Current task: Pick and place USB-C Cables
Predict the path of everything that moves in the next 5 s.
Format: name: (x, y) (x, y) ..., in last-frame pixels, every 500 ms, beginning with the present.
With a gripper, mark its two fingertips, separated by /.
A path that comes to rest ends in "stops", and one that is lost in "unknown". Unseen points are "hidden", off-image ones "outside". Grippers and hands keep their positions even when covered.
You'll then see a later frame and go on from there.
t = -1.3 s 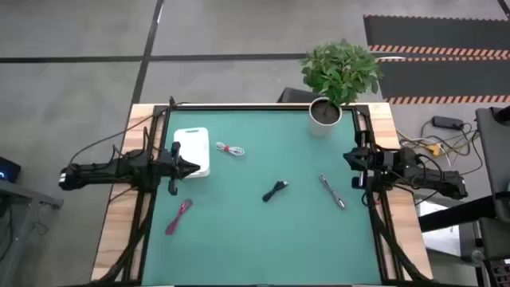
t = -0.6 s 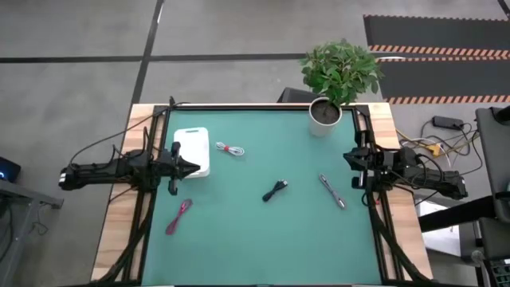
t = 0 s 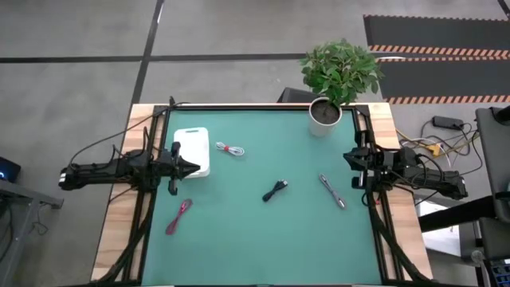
robot's left gripper: (201, 168)/(201, 169) (201, 168)/(201, 169) (201, 168)/(201, 169) (201, 168)/(201, 168) (201, 155)/(201, 155) (202, 153)/(202, 153) (203, 149)/(203, 149) (215, 149)/(215, 149) (218, 190)/(218, 190) (185, 222)/(185, 222) (183, 219)/(183, 219)

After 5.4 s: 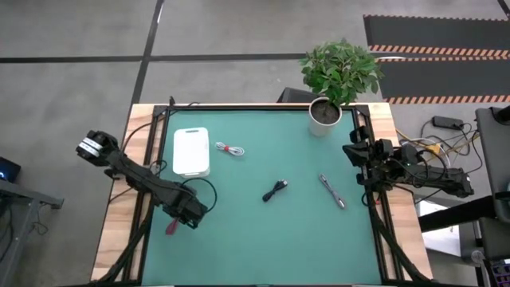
red coiled cable: (178, 217) (178, 217) (180, 218) (185, 221) (191, 224) (197, 209) (204, 180) (202, 158) (191, 149) stops
robot's left gripper: (177, 215)/(183, 219) (177, 207)/(185, 213) (179, 209)/(184, 213) (182, 211)/(183, 212) (193, 218)/(193, 218) (213, 217)/(214, 218) (217, 172)/(218, 172) (202, 146)/(203, 147) (194, 141)/(195, 141) stops

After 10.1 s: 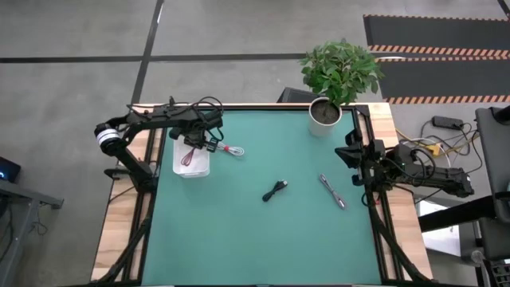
robot's left gripper: (196, 145)/(196, 145) (196, 145)/(197, 145) (196, 145)/(197, 145) (196, 146)/(197, 146) (192, 145)/(197, 148) (197, 132)/(202, 135) (209, 127)/(212, 131) (222, 139)/(224, 145) (228, 145)/(229, 151) stops
robot's right gripper: (333, 150)/(333, 150) (333, 151)/(333, 151) (332, 151)/(332, 151) (331, 152)/(331, 152) (333, 150)/(333, 150) (336, 147)/(336, 147) (320, 150)/(320, 150) (328, 181)/(328, 181) (332, 193)/(333, 193) (319, 190)/(326, 186) (319, 192)/(324, 188)

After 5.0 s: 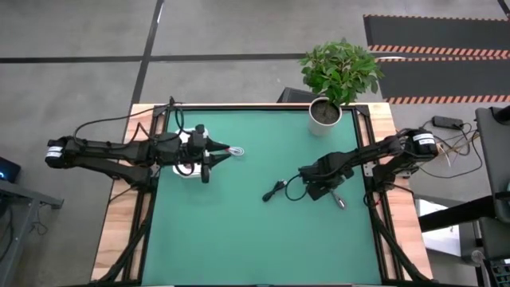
gray coiled cable: (332, 191) (327, 188) (309, 174) (284, 182) (263, 194) (260, 193) (258, 192) (255, 191) (236, 174) (199, 155) (195, 161)
robot's left gripper: (229, 146)/(230, 153) (230, 152)/(231, 158) (234, 155)/(234, 162) (239, 169)/(239, 175) (247, 191)/(246, 197) (256, 196)/(255, 203) (260, 195)/(260, 199) (260, 192)/(260, 192) (241, 174)/(241, 175) (201, 160)/(202, 161) (198, 161)/(198, 162)
robot's right gripper: (319, 192)/(324, 188) (318, 189)/(319, 189) (304, 171)/(304, 171) (278, 178)/(278, 178) (258, 195)/(258, 195) (255, 194)/(255, 194) (255, 191)/(255, 191) (255, 187)/(255, 178) (266, 174)/(268, 164) (277, 160)/(279, 151) (280, 159)/(282, 151)

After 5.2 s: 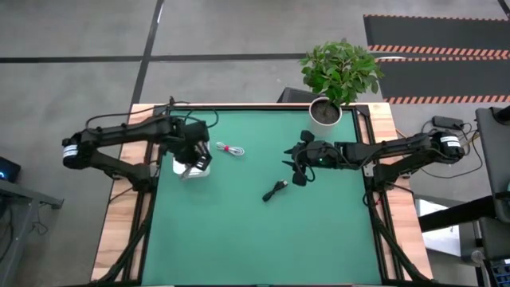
gray coiled cable: (194, 163) (191, 162) (189, 160) (186, 153) (186, 148) (186, 146) (190, 146) stops
robot's left gripper: (194, 164)/(195, 165) (189, 166)/(189, 166) (189, 163)/(190, 163) (186, 156)/(187, 156) (186, 150)/(186, 151) (187, 146)/(188, 146) (190, 145)/(191, 145) stops

